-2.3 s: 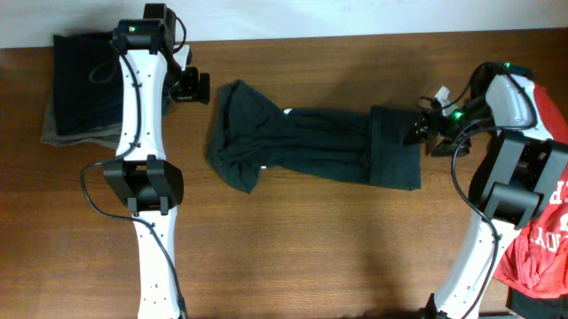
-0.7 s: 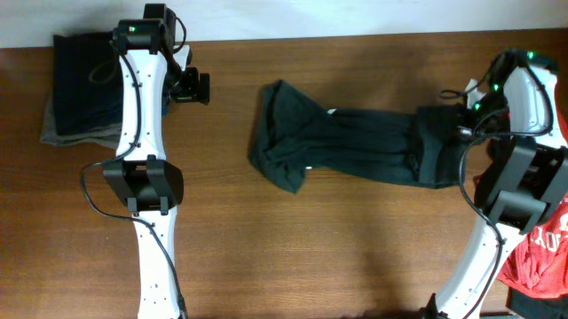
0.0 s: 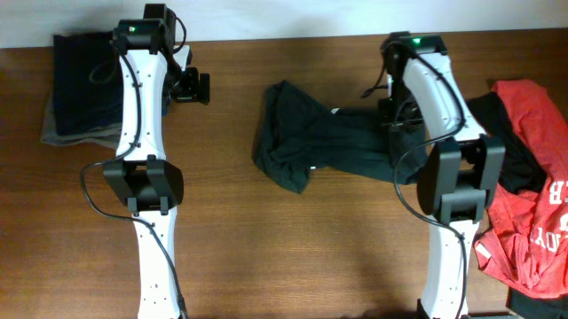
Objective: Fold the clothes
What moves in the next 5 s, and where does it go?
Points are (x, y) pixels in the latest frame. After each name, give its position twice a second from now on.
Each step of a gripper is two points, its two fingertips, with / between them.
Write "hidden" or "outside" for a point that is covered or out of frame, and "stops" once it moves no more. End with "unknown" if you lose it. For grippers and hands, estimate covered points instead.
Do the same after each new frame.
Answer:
dark green T-shirt with white lettering: (340, 142) (330, 142) stops
robot's left gripper: (166, 106)/(206, 103) (166, 106)/(206, 104) (166, 106)/(206, 104) (166, 106)/(206, 103) (166, 106)/(206, 103) (166, 106)/(206, 103) (166, 106)/(206, 103) (168, 104)/(208, 100) (203, 98)/(236, 93) (248, 124)/(271, 117) (268, 127)/(289, 118)
robot's right gripper: (398, 135)/(405, 134) (339, 141)/(378, 133) (379, 127)/(397, 127) (357, 141)/(357, 141) (368, 108)/(371, 108) (352, 108)/(356, 109) (378, 108)/(380, 109) (356, 154)/(359, 155) (365, 132)/(375, 137) (372, 120)/(402, 128) (372, 120)/(402, 128)

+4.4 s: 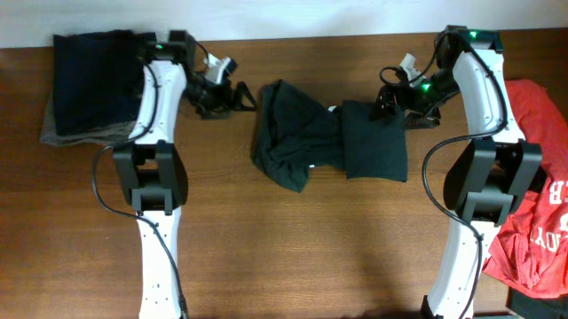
dark green T-shirt with white lettering: (328, 138) (331, 139) (335, 139) (330, 141) (291, 136) (263, 120) (304, 132) (311, 135) stops
robot's left gripper: (233, 116)/(258, 108) (261, 126)/(281, 117) (289, 128)/(314, 124) (300, 135)/(301, 134) (244, 127)/(246, 127) (236, 94)/(238, 94) (299, 111)/(312, 115) (300, 113)/(330, 122) (217, 82)/(257, 82) (248, 117)/(280, 117) (277, 137)/(303, 139)
robot's right gripper: (371, 119)/(401, 128) (372, 120)/(402, 128) (372, 120)/(402, 128) (372, 120)/(403, 128) (372, 120)/(402, 128) (365, 115)/(396, 121) (364, 113)/(398, 120) (377, 110)/(410, 119) (373, 108)/(406, 117) (368, 107)/(401, 114) (368, 107)/(402, 114)

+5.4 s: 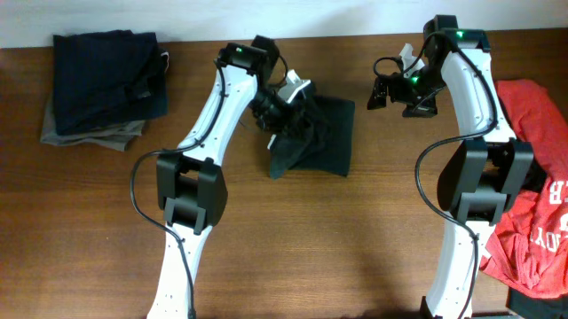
dark green T-shirt with white lettering: (313, 133) (314, 134) (312, 132) (313, 133) (314, 135) (320, 141) stops
robot's left gripper: (305, 139)/(306, 139) (300, 130)/(319, 134) (256, 125)/(288, 130) (292, 141)/(318, 147) (318, 139)/(318, 139) (357, 162)/(365, 166) (301, 115)/(325, 124) (158, 95)/(194, 77) (145, 99)/(181, 78) stops
robot's right gripper: (369, 107)/(403, 114) (370, 108)/(404, 115) (370, 108)/(404, 115) (370, 108)/(404, 115) (370, 108)/(404, 115) (370, 108)/(404, 115) (370, 105)/(404, 112) (318, 100)/(354, 82) (272, 127)/(300, 96) (279, 132)/(306, 103) (291, 124)/(313, 102)

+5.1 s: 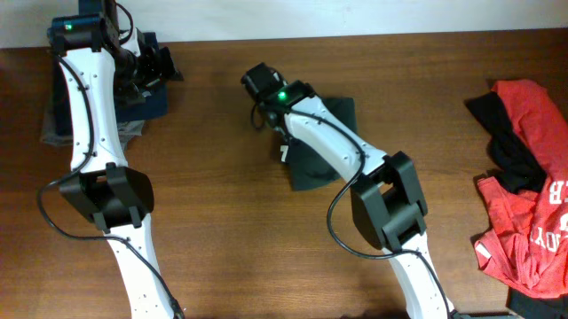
dark green T-shirt with white lettering: (319, 140) (321, 142) (330, 132) (338, 128) (343, 124) (342, 125) (342, 126) (342, 126) (345, 127) (352, 127) (361, 125)
robot's right gripper: (296, 121)/(318, 100) (333, 98)/(335, 97) (357, 89)/(360, 88) (380, 98)/(390, 94) (382, 104)/(408, 102) (332, 90)/(368, 86) (329, 92)/(363, 90) (336, 94)/(366, 93) (356, 100)/(374, 100) (384, 101)/(385, 101) (425, 118)/(425, 118)

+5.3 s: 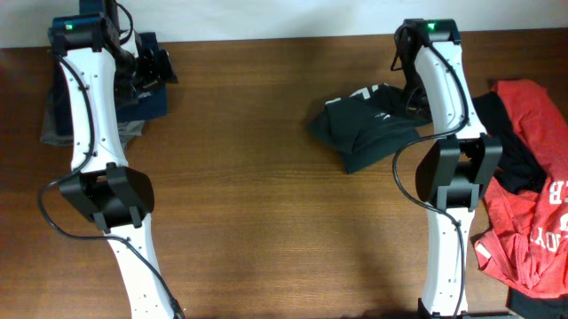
dark green T-shirt with white lettering: (367, 124) (367, 125) (367, 125) (366, 125) (368, 132) (376, 139) (390, 141) (402, 143) stops
robot's left gripper: (138, 102)/(176, 83) (138, 102)/(176, 83) (138, 102)/(176, 83) (138, 102)/(176, 83) (138, 102)/(176, 83) (138, 102)/(176, 83) (138, 102)/(176, 83) (138, 102)/(176, 83) (144, 100)/(182, 82) (152, 98)/(190, 81) (152, 98)/(190, 81)
robot's right gripper: (424, 121)/(438, 122) (389, 120)/(410, 123) (354, 125)/(370, 130) (352, 139)/(374, 146) (367, 152)/(367, 152) (386, 155)/(387, 155) (416, 153)/(429, 154) (453, 155)/(473, 158) (430, 127)/(460, 133) (420, 124)/(441, 127) (419, 130)/(429, 132)

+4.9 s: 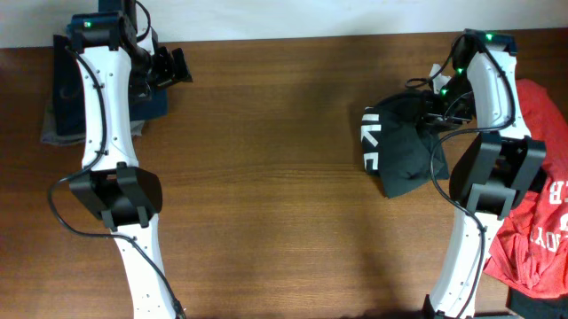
dark green T-shirt with white lettering: (402, 143) (406, 140) (418, 139) (430, 138) (436, 138) (436, 138) (404, 139) (357, 150) (330, 159) stops
robot's left gripper: (152, 98)/(190, 81) (152, 99)/(190, 82) (152, 99)/(190, 82) (152, 98)/(190, 81) (152, 98)/(190, 81) (152, 99)/(190, 81) (152, 99)/(190, 82) (152, 99)/(190, 82) (155, 102)/(194, 85) (172, 95)/(211, 82) (172, 95)/(211, 82)
robot's right gripper: (418, 130)/(430, 132) (430, 127)/(430, 127) (462, 127)/(467, 127) (469, 122)/(484, 124) (499, 129)/(499, 129) (468, 134)/(468, 134) (428, 125)/(428, 125) (346, 130)/(346, 130) (387, 120)/(416, 125) (413, 133)/(431, 137) (397, 152)/(414, 156)

